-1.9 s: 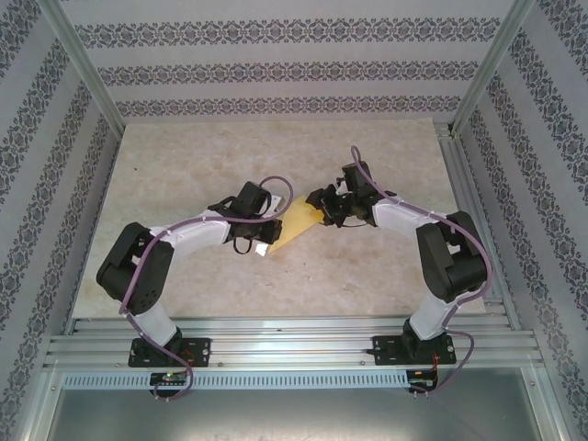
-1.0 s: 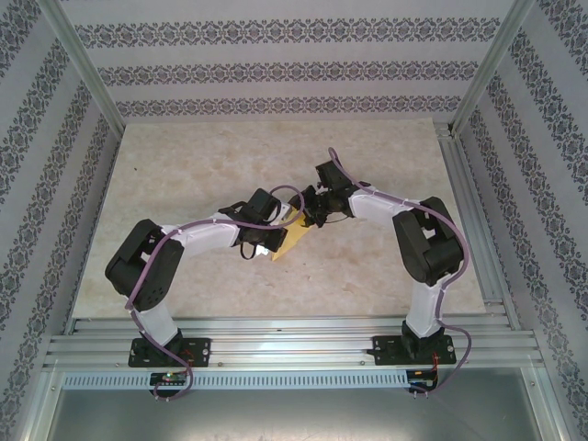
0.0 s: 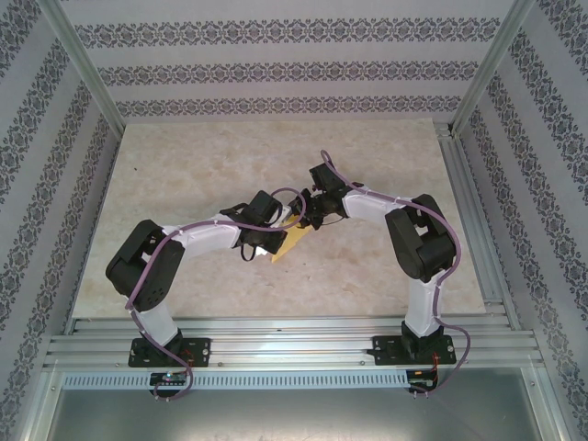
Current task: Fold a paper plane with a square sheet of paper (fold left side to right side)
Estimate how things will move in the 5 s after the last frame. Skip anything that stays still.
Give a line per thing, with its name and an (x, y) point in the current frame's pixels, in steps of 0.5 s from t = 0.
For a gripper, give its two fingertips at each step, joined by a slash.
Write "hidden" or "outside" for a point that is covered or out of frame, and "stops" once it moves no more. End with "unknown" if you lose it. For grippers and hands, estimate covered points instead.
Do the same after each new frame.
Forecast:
robot's left gripper: (278, 242)/(279, 242) (277, 245)/(277, 245) (275, 243)/(276, 243) (276, 241)/(277, 241) (276, 240)/(276, 240) (275, 239)/(276, 239) (275, 240)/(276, 240) (271, 237)/(278, 242) (269, 233)/(277, 236) (273, 249)/(277, 250) (271, 251)/(274, 251)

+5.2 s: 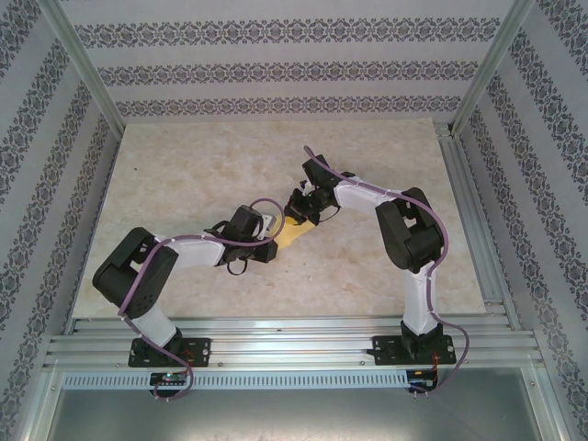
robot's left gripper: (272, 251)/(275, 251) (259, 227)/(266, 228) (263, 235)/(273, 235) (255, 242)/(266, 244) (261, 244)/(272, 247) (266, 245)/(271, 247) (271, 249)/(271, 249) (273, 249)/(273, 249) stops

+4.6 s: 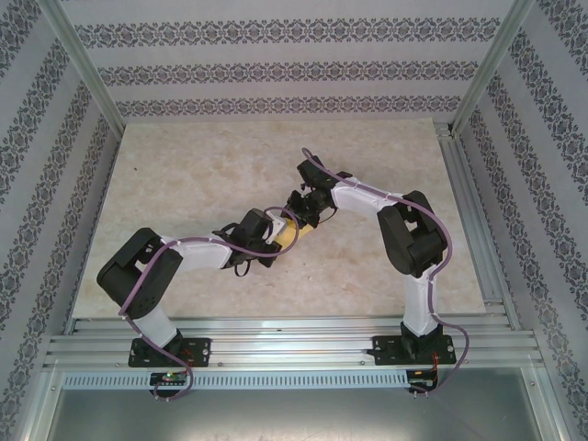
robot's left gripper: (276, 249)/(276, 250) (275, 249)/(277, 250) (269, 243)/(284, 252) (266, 240)/(280, 245) (271, 244)/(279, 247) (272, 243)/(277, 245) (269, 243)/(281, 248) (272, 235)/(278, 237) (278, 238)/(280, 238) (280, 238)/(281, 238) (279, 230)/(280, 230)

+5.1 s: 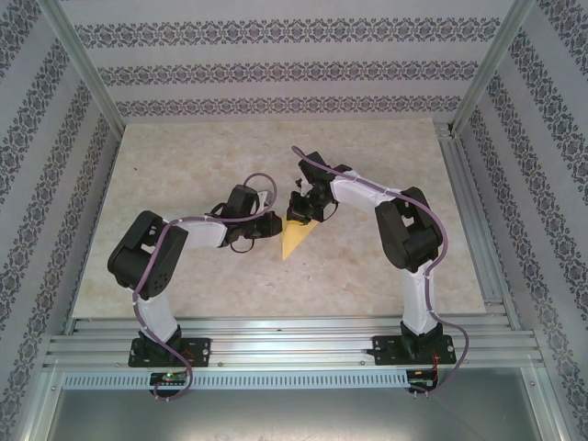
robot's left gripper: (281, 227)/(282, 227) (283, 229)/(284, 229) (283, 229)/(283, 229) (283, 229)/(284, 229) (284, 229)/(284, 229) (284, 229)/(284, 229) (284, 229)/(284, 229) (284, 229)/(284, 229) (283, 228)/(286, 228) (280, 220)/(285, 219) (292, 240)/(295, 240)
robot's right gripper: (289, 222)/(289, 222) (289, 222)/(289, 222) (292, 223)/(292, 223) (297, 225)/(297, 225) (301, 226)/(301, 226) (304, 231)/(304, 231) stops

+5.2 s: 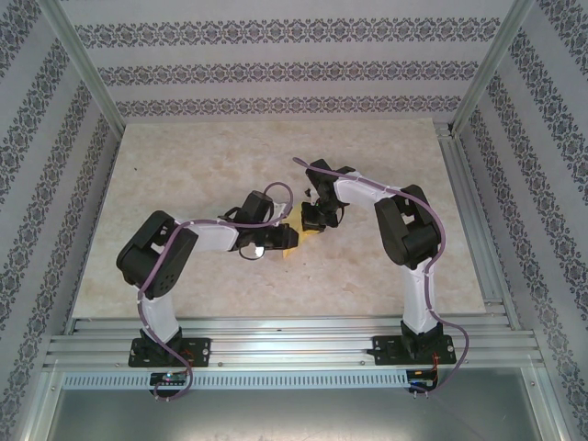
robot's left gripper: (297, 243)/(299, 243) (302, 238)/(305, 238) (298, 243)/(301, 243) (296, 248)/(299, 248) (295, 247)/(298, 248) (295, 254)/(298, 255) stops
robot's right gripper: (307, 233)/(307, 233) (307, 232)/(307, 232) (307, 232)/(307, 232) (307, 233)/(307, 233) (307, 233)/(307, 233) (307, 233)/(307, 233) (306, 232)/(309, 232) (309, 210)/(310, 210) (300, 227)/(300, 227) (303, 230)/(303, 230) (303, 230)/(304, 230)

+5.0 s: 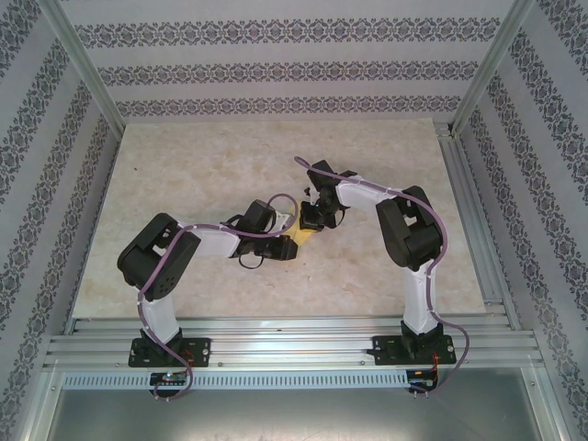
robot's left gripper: (295, 255)/(298, 255) (301, 242)/(304, 242) (299, 250)/(301, 250) (298, 250)/(300, 250) (298, 250)/(300, 250) (298, 250)/(300, 250) (298, 250)/(300, 250) (298, 250)/(301, 250) (304, 235)/(308, 235) (302, 244)/(305, 244) (301, 244)/(304, 245)
robot's right gripper: (303, 230)/(304, 230) (304, 230)/(304, 231) (303, 230)/(304, 231) (309, 214)/(313, 215) (312, 220)/(318, 221) (313, 226)/(313, 226) (312, 225)/(312, 225) (312, 226)/(312, 226) (312, 226)/(312, 226) (311, 226)/(311, 226) (315, 218)/(317, 219)

